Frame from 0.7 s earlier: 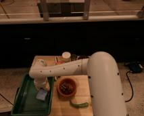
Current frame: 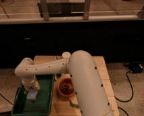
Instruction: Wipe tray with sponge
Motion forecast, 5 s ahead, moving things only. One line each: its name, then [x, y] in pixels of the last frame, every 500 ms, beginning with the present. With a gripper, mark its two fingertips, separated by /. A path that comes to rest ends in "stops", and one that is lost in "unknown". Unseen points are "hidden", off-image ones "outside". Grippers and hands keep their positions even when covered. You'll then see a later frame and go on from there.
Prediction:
blue sponge: [32, 94] [36, 100] [36, 97] [35, 93] [35, 90] stops
robot's right gripper: [31, 93]/[30, 93] [33, 99]/[32, 100] [41, 94]/[40, 94] [38, 88]/[37, 88] [33, 89]/[32, 89] stops

